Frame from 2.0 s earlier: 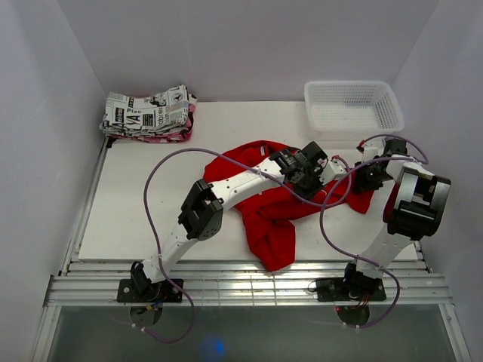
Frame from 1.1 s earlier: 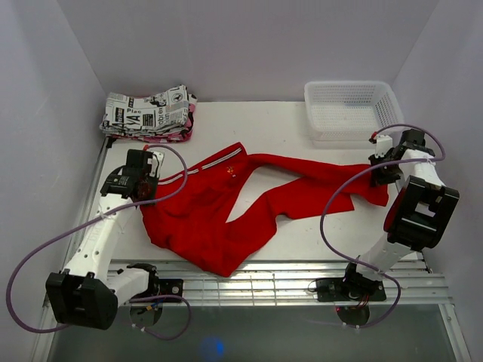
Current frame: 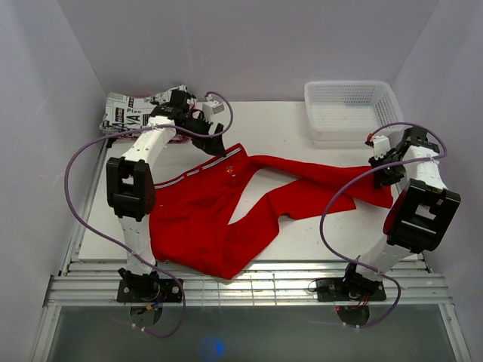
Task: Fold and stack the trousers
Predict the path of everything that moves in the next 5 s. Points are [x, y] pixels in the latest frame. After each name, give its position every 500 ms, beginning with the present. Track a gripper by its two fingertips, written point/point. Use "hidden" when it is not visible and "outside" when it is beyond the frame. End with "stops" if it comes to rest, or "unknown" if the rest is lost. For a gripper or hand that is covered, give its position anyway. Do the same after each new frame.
red trousers: [232, 205] [232, 205] [223, 207] [215, 207] stops
robot's left gripper: [215, 146]/[226, 155] [225, 157]/[234, 164] [195, 151]/[195, 151] [136, 160]/[136, 160] [123, 158]/[134, 159] [131, 157]/[146, 159] [133, 160]/[148, 162] [142, 176]/[151, 178] [140, 173]/[154, 176] [140, 171]/[154, 173] [139, 169]/[153, 170]
robot's right gripper: [375, 187]/[375, 187] [375, 187]/[375, 187] [384, 187]/[384, 187] [400, 195]/[400, 195] [395, 189]/[410, 183] [376, 229]/[385, 216] [384, 208]/[385, 206] [401, 182]/[401, 182] [382, 214]/[395, 193] [380, 213]/[391, 198] [381, 211]/[381, 211]

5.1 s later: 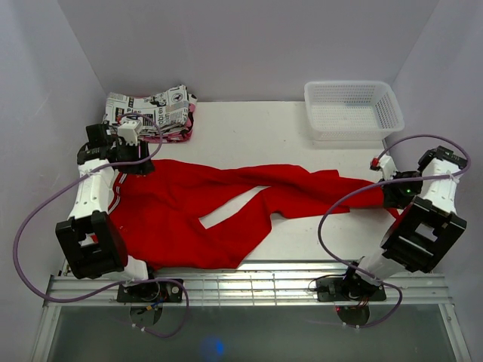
robot's left gripper: [140, 166]/[154, 168] [138, 167]/[152, 169] [144, 171]/[158, 174] [145, 169]/[159, 172] [145, 169]/[159, 172] [144, 168]/[158, 170] [151, 165]/[162, 166] [199, 152]/[204, 162] [230, 171]/[230, 179] [217, 173]/[217, 173] [209, 169]/[209, 169]
robot's right gripper: [384, 206]/[384, 206] [414, 186]/[414, 186] [382, 204]/[397, 186] [372, 255]/[382, 234] [382, 243]/[382, 243] [400, 194]/[400, 194] [382, 165]/[382, 165] [386, 163]/[386, 163] [386, 165]/[386, 165] [396, 170]/[396, 170] [398, 189]/[398, 189]

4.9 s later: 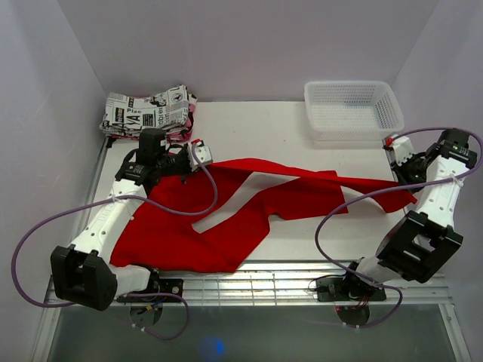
red trousers: [225, 211] [221, 205] [215, 198] [207, 201] [205, 202] [209, 196] [215, 189] stops
robot's left gripper: [208, 166]/[208, 166] [217, 147]/[217, 147] [162, 128]/[175, 133] [150, 161]/[162, 162] [147, 152]/[162, 155] [148, 166]/[157, 166] [128, 168]/[133, 167] [121, 163]/[136, 160] [130, 178]/[145, 177] [129, 186]/[144, 186] [126, 186]/[139, 185]
robot's right gripper: [401, 188]/[401, 188] [377, 169]/[387, 162] [373, 156]/[391, 146] [334, 177]/[343, 173] [310, 166]/[312, 165] [330, 166]/[330, 166] [369, 176]/[369, 175] [366, 176]/[378, 167] [350, 223]/[358, 210] [355, 204]/[355, 204] [369, 194]/[369, 194]

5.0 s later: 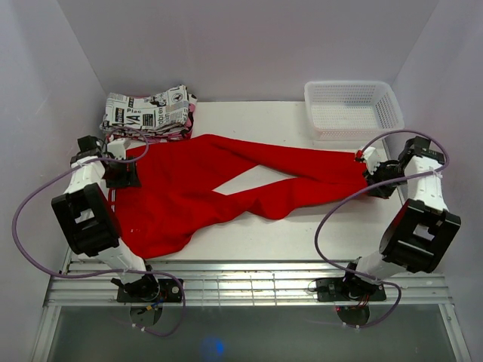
red trousers: [211, 188] [213, 190] [216, 193] [219, 194] [222, 194] [211, 195] stops
robot's left gripper: [126, 186]/[140, 185] [129, 190]/[129, 190] [117, 177]/[118, 177] [114, 181]/[128, 185] [127, 216]/[127, 217] [103, 202]/[110, 203] [106, 201]/[119, 204] [108, 203]/[122, 205] [108, 203]/[121, 204] [109, 201]/[122, 203] [108, 198]/[121, 199]
robot's right gripper: [367, 194]/[367, 194] [388, 197]/[388, 197] [398, 205]/[398, 205] [377, 201]/[377, 201] [400, 192]/[400, 192] [381, 202]/[381, 202] [399, 217]/[413, 204] [378, 273]/[383, 256] [381, 273]/[387, 255] [377, 242]/[381, 227] [375, 224]/[378, 219]

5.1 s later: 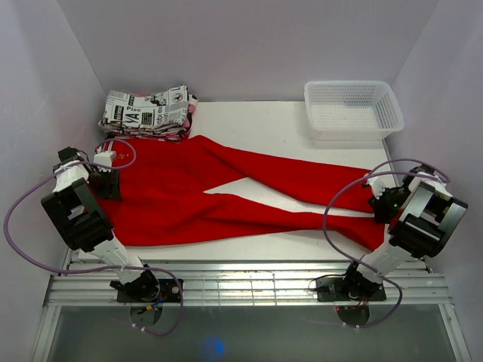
red trousers: [212, 195] [215, 194] [215, 194] [217, 194] [222, 196] [225, 199] [227, 205] stops
robot's left gripper: [108, 198]/[121, 199] [110, 198]/[123, 198] [111, 198]/[124, 198] [121, 202]/[123, 202] [117, 197]/[117, 197] [112, 200]/[124, 203] [110, 229]/[119, 230] [84, 198]/[99, 201] [120, 204]/[134, 208] [149, 187]/[161, 194] [210, 176]/[217, 185]
robot's right gripper: [377, 221]/[380, 216] [398, 209]/[409, 191] [376, 255]/[383, 234] [401, 215]/[401, 215] [409, 205]/[409, 205] [382, 209]/[382, 209] [386, 233]/[393, 222] [393, 183]/[409, 167] [366, 183]/[383, 176] [357, 182]/[370, 179] [360, 179]/[360, 179]

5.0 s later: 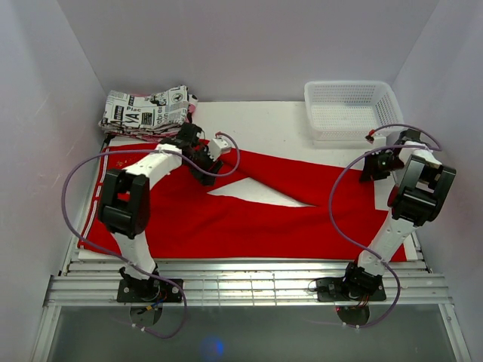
red trousers: [228, 208] [228, 208] [228, 208] [230, 208] [237, 208] [237, 207] [237, 206] [239, 205] [241, 201] [241, 202] [241, 206]
robot's left gripper: [206, 175]/[213, 184] [219, 179]/[222, 184] [220, 180]/[222, 184] [221, 186]/[221, 186] [215, 202]/[215, 202] [216, 161]/[224, 172] [143, 172]/[155, 173] [134, 200]/[145, 199] [135, 190]/[145, 189] [148, 172]/[157, 172] [147, 182]/[154, 183]
robot's right gripper: [360, 180]/[360, 180] [361, 173]/[361, 173] [349, 183]/[368, 180] [363, 181]/[363, 181] [373, 170]/[373, 170] [368, 169]/[387, 163] [351, 213]/[356, 210] [359, 217]/[363, 215] [361, 182]/[367, 179] [341, 163]/[343, 162] [350, 183]/[351, 183]

